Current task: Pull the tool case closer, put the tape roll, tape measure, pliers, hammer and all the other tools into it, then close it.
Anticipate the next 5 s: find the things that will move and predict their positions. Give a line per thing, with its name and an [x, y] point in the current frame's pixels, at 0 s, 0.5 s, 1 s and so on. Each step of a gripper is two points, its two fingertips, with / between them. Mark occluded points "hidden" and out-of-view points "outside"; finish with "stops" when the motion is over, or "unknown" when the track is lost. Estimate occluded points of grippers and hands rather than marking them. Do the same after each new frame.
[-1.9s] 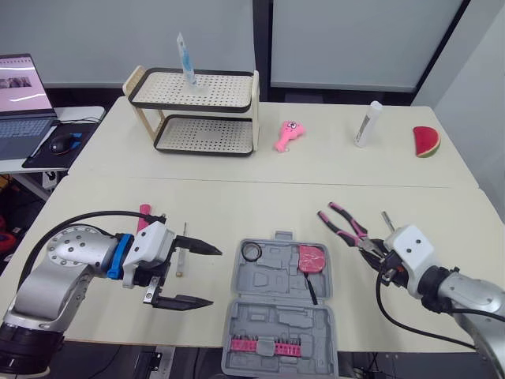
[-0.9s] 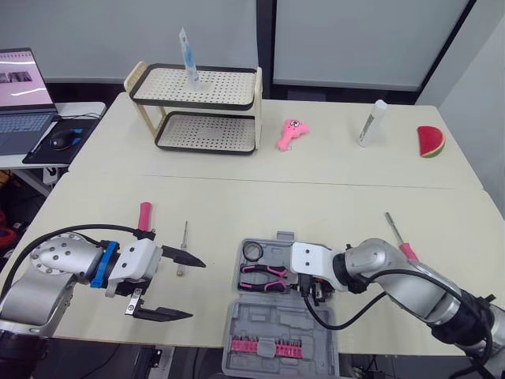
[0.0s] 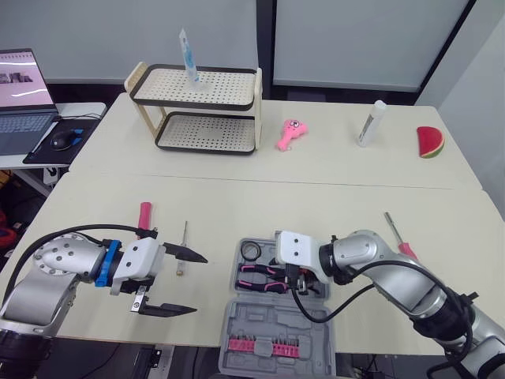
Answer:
pink and black pliers: [271, 280] [271, 280] [271, 280] [271, 280] [271, 280] [272, 277] [275, 267] [276, 256] [276, 249] stops
grey tool case: [279, 307] [279, 307] [279, 307] [279, 307] [279, 307] [279, 305] [281, 294] [282, 282] [282, 273] stops
black tape roll: [250, 251] [250, 251] [250, 251] [250, 251] [250, 251] [250, 249] [251, 240] [252, 231] [253, 225] stops
pink tape measure: [309, 259] [309, 259] [309, 259] [309, 259] [309, 259] [309, 257] [309, 247] [309, 238] [309, 231] stops
left gripper: [208, 261]/[197, 310] [207, 262]/[197, 311] [202, 262]/[198, 307] [208, 269]/[207, 302] [223, 283]/[221, 299] [235, 291]/[234, 295] [240, 280]/[238, 283] [243, 269]/[241, 271] [244, 261]/[242, 264] stops
right gripper: [270, 263]/[269, 278] [270, 276]/[268, 285] [279, 271]/[283, 279] [296, 274]/[301, 280] [312, 289]/[314, 293] [325, 299]/[323, 301] [323, 286]/[321, 288] [322, 274]/[320, 276] [321, 266]/[320, 268] stops

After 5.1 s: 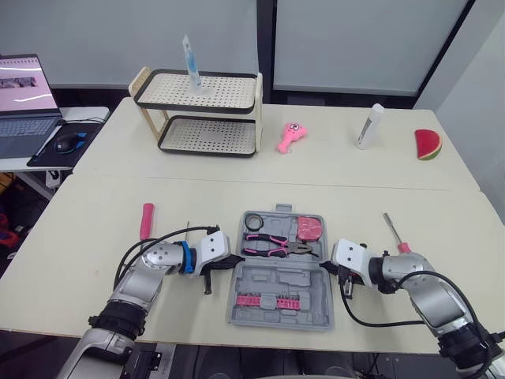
clear tester screwdriver: [183, 252] [183, 252] [183, 252] [183, 252] [183, 252] [183, 252] [183, 252] [183, 252] [202, 253] [227, 253] [251, 254]
left gripper: [245, 258]/[242, 261] [226, 264]/[225, 267] [124, 232]/[133, 238] [69, 283]/[100, 290] [84, 283]/[116, 289] [99, 283]/[132, 289] [150, 254]/[184, 256] [171, 244]/[201, 242] [195, 246]/[217, 246] [223, 249]/[235, 252] [252, 251]/[253, 259]
right gripper: [320, 263]/[319, 265] [339, 268]/[339, 271] [417, 253]/[413, 262] [445, 268]/[422, 297] [386, 246]/[374, 284] [327, 224]/[327, 270] [311, 220]/[313, 266] [311, 223]/[312, 269] [318, 230]/[319, 274] [327, 236]/[326, 281] [336, 243]/[334, 287]

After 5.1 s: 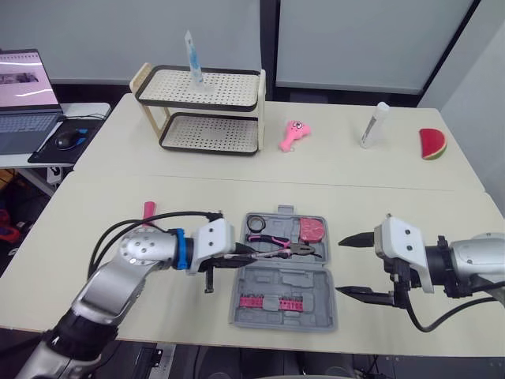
clear tester screwdriver: [256, 254] [271, 268] [273, 272] [275, 273] [275, 271] stops
left gripper: [257, 252]/[256, 260] [274, 267]/[274, 271] [276, 271]/[276, 276] [279, 271]/[279, 276] [279, 269]/[279, 273] [279, 267]/[279, 271] [280, 265]/[279, 269] [264, 257]/[264, 260] [188, 231]/[192, 235] [77, 279]/[101, 283] [75, 276]/[108, 278]
right gripper: [338, 244]/[335, 288] [344, 254]/[338, 298] [343, 253]/[337, 297] [342, 253]/[336, 297] [342, 253]/[335, 296] [341, 252]/[334, 295] [341, 252]/[334, 295] [348, 248]/[338, 290] [387, 241]/[371, 277] [454, 270]/[429, 297] [419, 245]/[403, 280]

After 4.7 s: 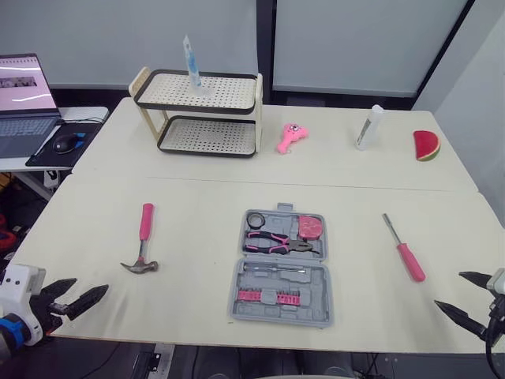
pink-handled hammer: [143, 240] [143, 240] [143, 240] [143, 240] [148, 237] [172, 248] [197, 259] stops
left gripper: [77, 279]/[109, 285] [73, 274]/[107, 274] [111, 244]/[145, 241] [130, 245]/[155, 242] [142, 242]/[151, 241] [168, 253]/[176, 252] [193, 265]/[200, 263] [191, 261]/[216, 263] [166, 259]/[196, 264] [163, 240]/[191, 254] [173, 253]/[199, 238]
right gripper: [458, 273]/[434, 301] [392, 227]/[382, 266] [326, 220]/[327, 266] [327, 228]/[328, 273] [332, 230]/[334, 275] [333, 233]/[335, 278] [334, 235]/[335, 280] [335, 236]/[337, 282] [335, 232]/[336, 278] [333, 231]/[333, 277] [322, 233]/[318, 280]

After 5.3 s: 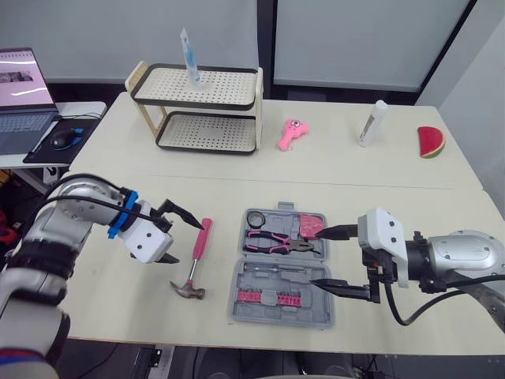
pink-handled hammer: [197, 259] [197, 259] [197, 259] [184, 258] [171, 258] [166, 256] [173, 254] [179, 252] [185, 251] [190, 253] [190, 253]
left gripper: [179, 261]/[204, 229] [177, 266]/[206, 263] [192, 276]/[201, 278] [180, 277]/[189, 277] [169, 277]/[176, 276] [166, 270]/[173, 269] [175, 254]/[183, 254] [184, 237]/[193, 238] [190, 229]/[202, 231] [189, 231]/[209, 236] [188, 226]/[214, 236]
right gripper: [315, 235]/[309, 281] [304, 240]/[299, 287] [301, 242]/[296, 291] [297, 244]/[292, 293] [292, 246]/[288, 296] [288, 246]/[285, 296] [287, 243]/[283, 291] [285, 240]/[282, 287] [285, 238]/[281, 285] [286, 238]/[282, 284] [288, 230]/[282, 276]

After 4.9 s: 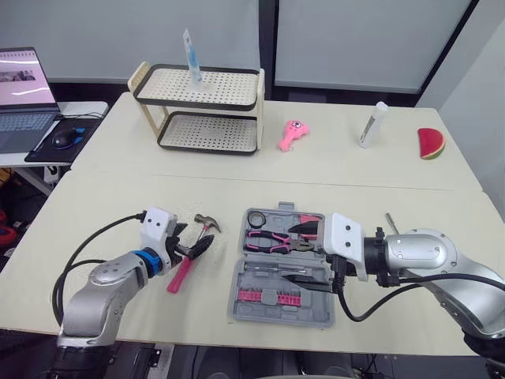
pink-handled hammer: [190, 253] [190, 253] [191, 251] [192, 250] [220, 259] [255, 272] [283, 281] stops
left gripper: [188, 224]/[214, 235] [190, 231]/[214, 238] [201, 232]/[216, 238] [212, 233]/[217, 238] [243, 248]/[245, 253] [278, 266]/[278, 271] [307, 280]/[306, 285] [309, 278]/[309, 286] [315, 254]/[317, 281] [296, 272]/[296, 284] [286, 282]/[285, 286]
right gripper: [288, 230]/[282, 276] [288, 230]/[282, 276] [299, 234]/[294, 281] [311, 239]/[306, 287] [329, 252]/[324, 299] [349, 266]/[343, 313] [365, 276]/[358, 323] [362, 274]/[356, 320] [361, 273]/[354, 319] [359, 272]/[351, 317] [356, 271]/[349, 317]

